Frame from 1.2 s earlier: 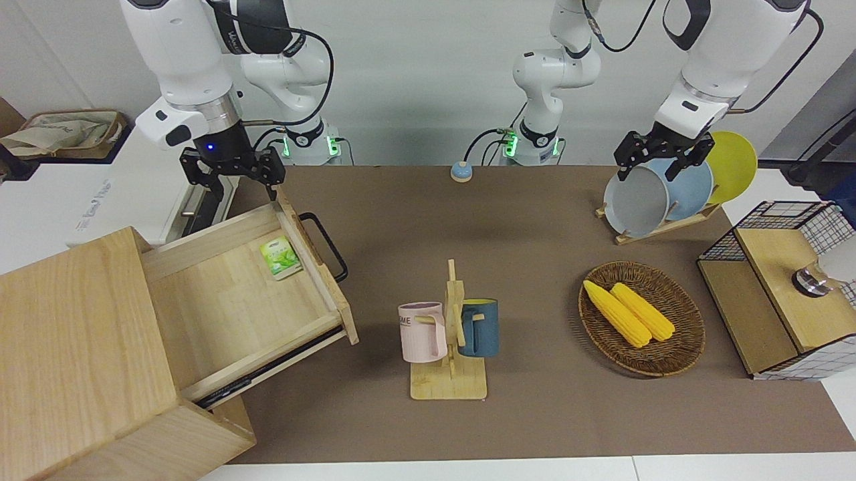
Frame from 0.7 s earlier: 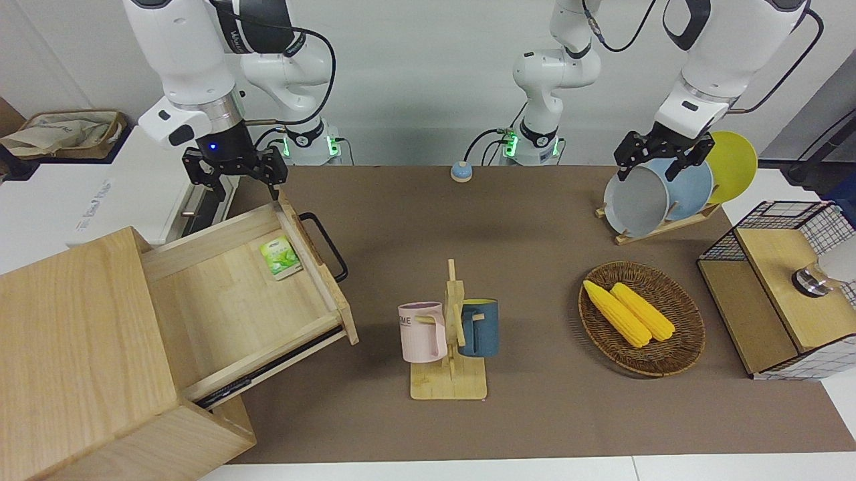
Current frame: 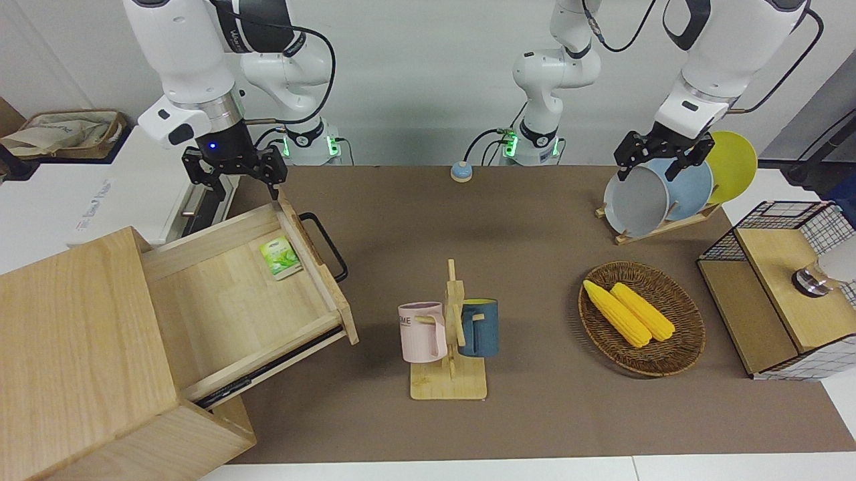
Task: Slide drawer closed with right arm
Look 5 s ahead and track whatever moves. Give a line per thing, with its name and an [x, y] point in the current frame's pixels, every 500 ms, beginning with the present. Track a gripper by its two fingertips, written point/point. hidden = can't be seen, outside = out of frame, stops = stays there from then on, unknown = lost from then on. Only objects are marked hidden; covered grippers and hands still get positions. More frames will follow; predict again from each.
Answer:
wooden drawer with black handle: [245, 298] [245, 298] [245, 298] [245, 298] [245, 298] [245, 298] [245, 298] [245, 298] [245, 298] [241, 300] [222, 309]
small green packet: [280, 257] [280, 257] [280, 257] [280, 257] [280, 257] [280, 257] [280, 257] [280, 257] [280, 257] [276, 258] [257, 268]
robot's right gripper: [225, 197]/[273, 196] [237, 194]/[261, 193] [248, 192]/[248, 192] [250, 165]/[251, 165] [321, 158]/[321, 158] [360, 182]/[360, 182] [370, 221]/[371, 221] [370, 241]/[370, 242] [360, 251]/[360, 252] [349, 264]/[349, 265] [329, 277]/[329, 277]

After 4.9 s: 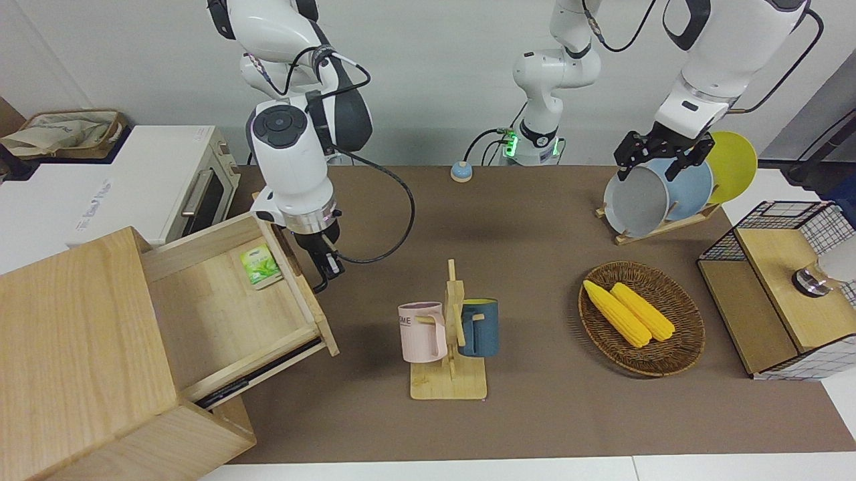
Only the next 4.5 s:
wooden drawer with black handle: [226, 307] [199, 320] [176, 332] [152, 343] [130, 354] [108, 365] stops
small green packet: [261, 266] [232, 279] [208, 289] [187, 298] hidden hidden hidden hidden hidden hidden
robot's right gripper: [332, 275]/[332, 275] [307, 287]/[308, 287] [285, 291]/[286, 291] [263, 294]/[264, 294] [245, 298]/[245, 298] [215, 301]/[215, 302] [215, 302]/[215, 302] [248, 295]/[248, 295] [304, 249]/[304, 249] [268, 201]/[269, 201]

